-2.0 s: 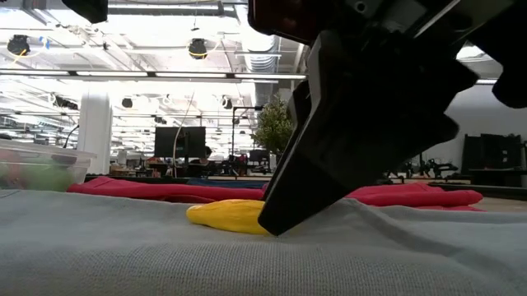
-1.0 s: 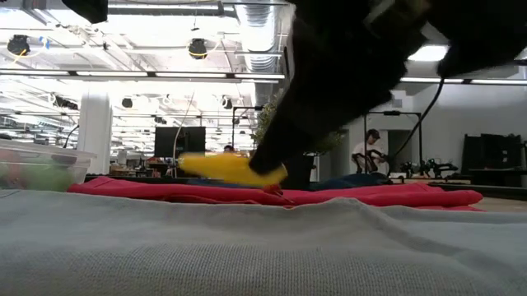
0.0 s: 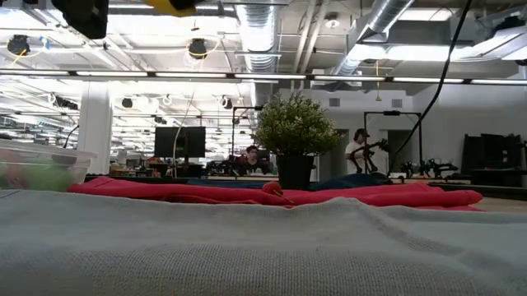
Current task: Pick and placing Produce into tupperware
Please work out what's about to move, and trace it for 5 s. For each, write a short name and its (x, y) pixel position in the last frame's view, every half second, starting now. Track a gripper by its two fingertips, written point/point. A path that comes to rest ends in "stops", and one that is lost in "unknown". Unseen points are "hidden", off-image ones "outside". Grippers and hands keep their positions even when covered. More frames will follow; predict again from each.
yellow toy banana: (163, 2) hidden hidden hidden hidden hidden (106, 7) (64, 33) (27, 89) hidden hidden
robot's left gripper: outside outside outside outside outside outside outside (61, 16)/(60, 15) (19, 88)/(19, 88) (13, 100)/(11, 94) (67, 75)/(59, 54)
robot's right gripper: (178, 3)/(180, 3) outside outside outside outside outside outside (319, 48)/(320, 46) (313, 67)/(315, 64) (311, 67)/(314, 64) (311, 54)/(313, 51)

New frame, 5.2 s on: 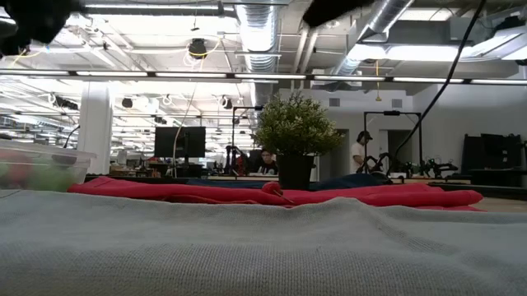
robot's left gripper: (87, 11)/outside outside outside outside outside outside outside stops
robot's right gripper: (309, 21)/(310, 20) outside outside outside (314, 33)/(312, 36) (277, 146)/(278, 147) (283, 135)/(285, 138) (276, 121)/(278, 129) (257, 182)/(271, 187) (273, 163)/(290, 164) (277, 170)/(291, 170)

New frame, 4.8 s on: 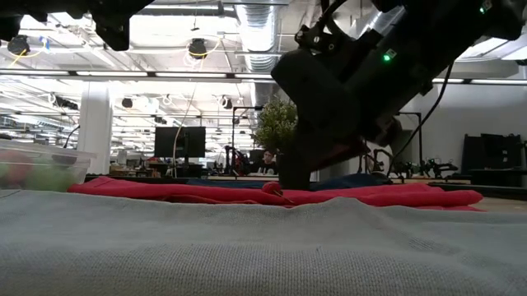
red toy strawberry: (272, 191) (272, 191) (272, 191) (272, 191) (272, 191) (271, 191) (268, 190) (257, 188) (266, 188) (263, 181) (257, 177)
red cloth: (276, 197) (276, 197) (276, 197) (276, 197) (276, 197) (276, 197) (275, 196) (272, 196) (286, 198) stops
robot's right gripper: (280, 172)/(296, 171) (275, 179)/(288, 178) (270, 178)/(283, 178) (268, 180)/(279, 180) (271, 185)/(281, 185) (272, 186)/(281, 185) (274, 188)/(280, 188) (267, 218)/(271, 218) (278, 207)/(280, 206) (280, 203)/(281, 203) (271, 187)/(271, 186)

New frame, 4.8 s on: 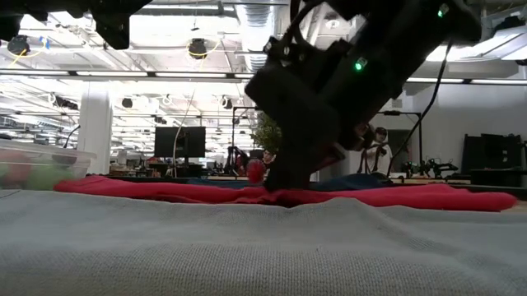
red toy strawberry: (256, 171) (258, 187) (249, 174) (209, 137) (158, 80) (146, 29) (140, 6) (137, 3) (134, 2) stops
robot's left gripper: outside outside outside outside outside (148, 1)/outside (146, 7)/outside (144, 6)/outside (147, 1)/outside (143, 1)/outside outside
robot's right gripper: (269, 187)/(271, 187) (269, 188)/(273, 187) (270, 183)/(271, 183) (223, 133)/(224, 133) (176, 86)/(177, 86) (167, 31)/(168, 31) (157, 6)/(158, 7) (152, 1)/(153, 2) (149, 2)/(150, 2) outside outside

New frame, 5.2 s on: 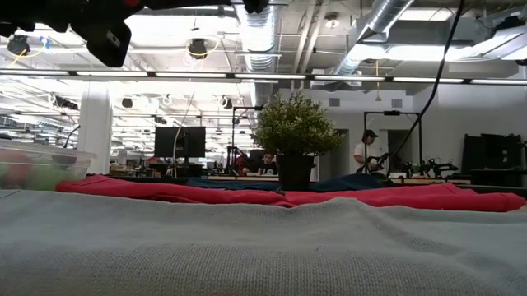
red toy strawberry: (132, 0) (126, 43) (87, 99) hidden hidden hidden hidden hidden hidden hidden hidden
robot's left gripper: outside (137, 44)/(129, 33) (101, 104)/(97, 93) (5, 113)/outside outside (3, 142)/outside (108, 55)/(102, 38) (144, 33)/(143, 20) (150, 25)/(148, 11) (152, 29)/(150, 15) (164, 40)/(164, 28)
robot's right gripper: outside/(151, 2) (218, 52)/(234, 51) (301, 72)/(311, 67) (302, 69)/(311, 65) (301, 69)/(311, 65) (299, 70)/(309, 66) (291, 131)/(301, 121) (253, 153)/(257, 147) (283, 149)/(282, 148) (342, 57)/(341, 59) (337, 107)/(337, 110)

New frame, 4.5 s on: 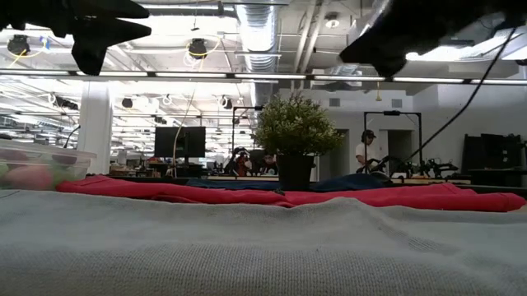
robot's left gripper: (152, 29)/(150, 15) (164, 40)/(164, 28) stops
robot's right gripper: (342, 57)/(341, 59) (337, 107)/(337, 110) (299, 136)/(299, 146) (287, 171)/(288, 173) (285, 177)/(286, 177) (283, 177)/(285, 177) (282, 175)/(284, 177) (283, 182)/(286, 183) (279, 199)/(282, 198) stops

